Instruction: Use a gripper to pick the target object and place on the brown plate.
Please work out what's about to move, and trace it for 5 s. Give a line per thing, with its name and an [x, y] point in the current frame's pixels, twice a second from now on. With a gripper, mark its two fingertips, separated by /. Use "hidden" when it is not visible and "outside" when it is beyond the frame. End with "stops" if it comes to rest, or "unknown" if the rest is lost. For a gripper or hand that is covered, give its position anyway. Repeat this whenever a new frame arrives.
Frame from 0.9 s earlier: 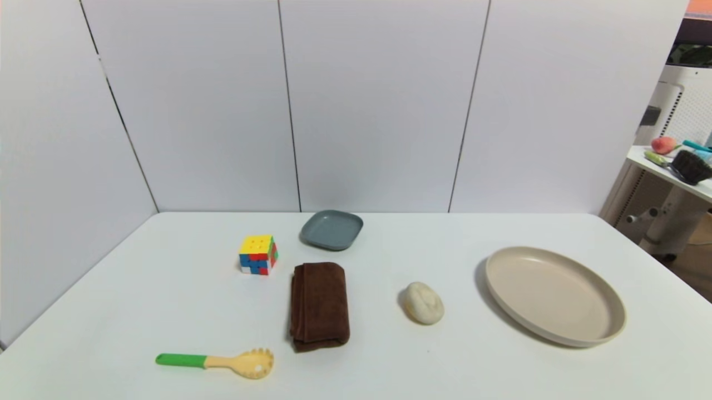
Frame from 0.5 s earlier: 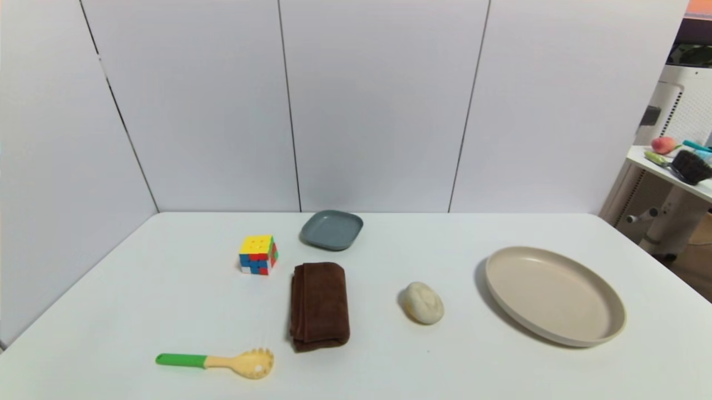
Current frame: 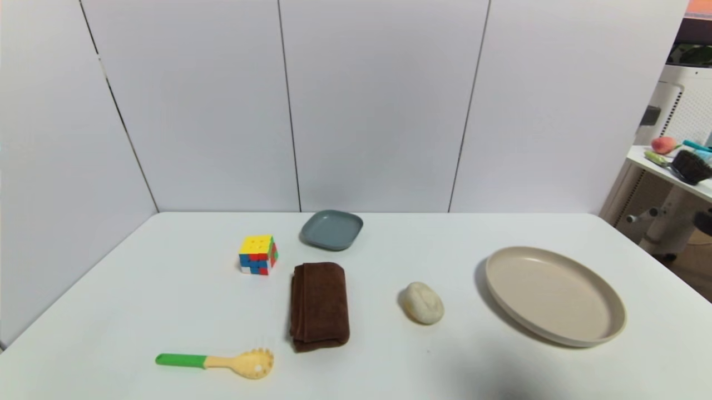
folded brown towel: [319, 307] [319, 307] [319, 307] [319, 307] [319, 307] [319, 307] [320, 307] [321, 308] [322, 309] [407, 251] [492, 208]
robot's right gripper: [691, 224]/outside [409, 235]/[450, 208] [293, 282]/[353, 267] [303, 301]/[359, 291] [307, 310]/[362, 300] [301, 301]/[358, 291] [297, 306]/[352, 296] [306, 313]/[343, 306] [325, 303]/[329, 303] [357, 245]/[361, 245] [506, 205]/[510, 205]

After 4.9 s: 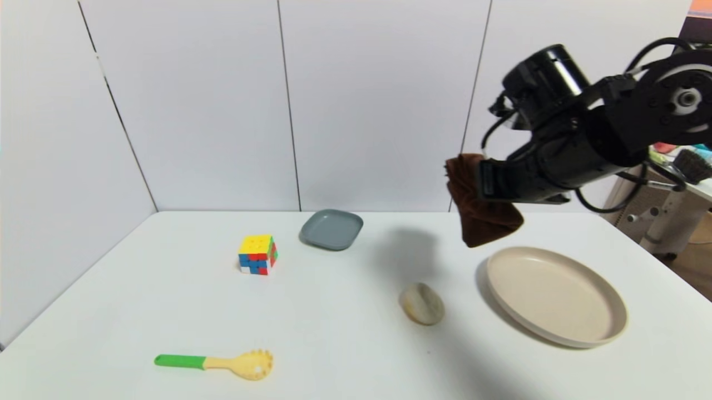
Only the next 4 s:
folded brown towel: [482, 200] [556, 259] [545, 293] stops
robot's right gripper: [485, 199]/[490, 199] [563, 256]/[568, 256] [551, 267]/[585, 269] [581, 276]/[641, 277] [705, 356]/outside outside outside stops

